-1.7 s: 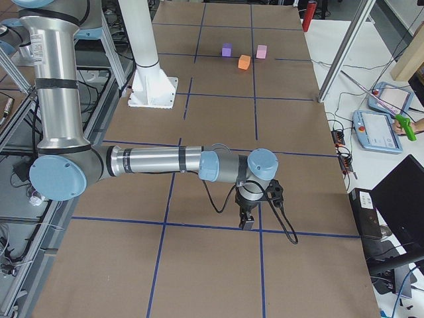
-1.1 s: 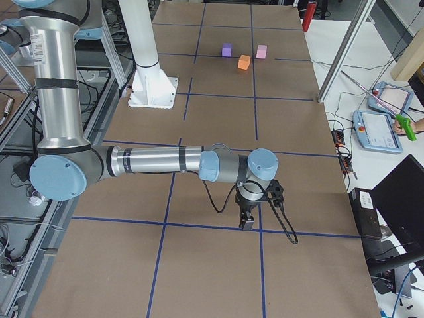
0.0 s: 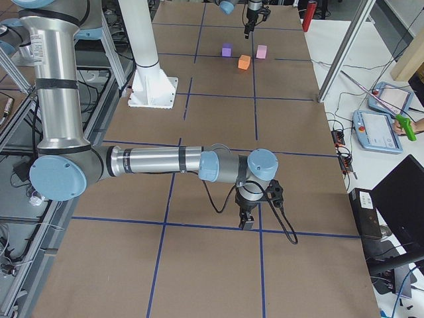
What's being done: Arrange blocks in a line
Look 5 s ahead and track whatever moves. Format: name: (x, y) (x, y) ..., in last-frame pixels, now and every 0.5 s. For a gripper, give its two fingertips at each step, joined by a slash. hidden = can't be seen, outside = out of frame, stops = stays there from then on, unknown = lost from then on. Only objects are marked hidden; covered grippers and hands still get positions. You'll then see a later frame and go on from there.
orange block: (244, 62) (244, 62) (244, 62) (244, 62) (244, 62) (244, 63) (244, 63) (245, 59) (247, 49) (250, 39) (251, 34)
robot's left gripper: (249, 35)/(244, 42) (245, 45)/(241, 52) (244, 51)/(240, 57) (242, 56)/(238, 62) (242, 58)/(238, 64) (242, 60)/(239, 66) (242, 62)/(239, 68) (241, 64)/(239, 68) (244, 52)/(242, 55) (249, 36)/(247, 40) (247, 35)/(245, 39)

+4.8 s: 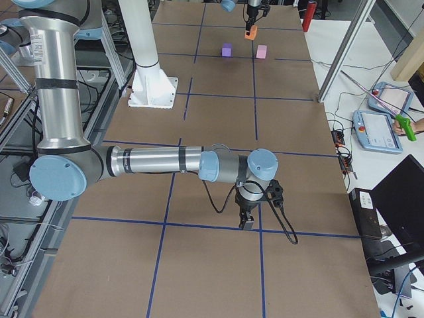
orange block: (251, 32) (250, 37) (249, 42) (248, 45) (247, 47) (246, 49) stops
robot's left gripper: (248, 34)/(245, 38) (247, 38)/(245, 42) (245, 43)/(243, 47) (244, 47)/(243, 51) (243, 49)/(242, 52) (242, 50)/(241, 54) (242, 50)/(241, 54) (243, 48)/(241, 54) (243, 46)/(242, 51) (249, 31)/(248, 36) (257, 4)/(254, 9)

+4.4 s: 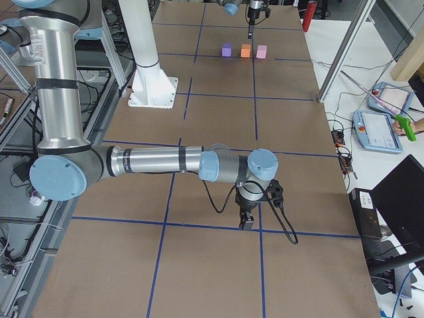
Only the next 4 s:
robot's left gripper: (247, 36)/(246, 41) (257, 9)/(255, 15) outside outside outside outside outside outside outside

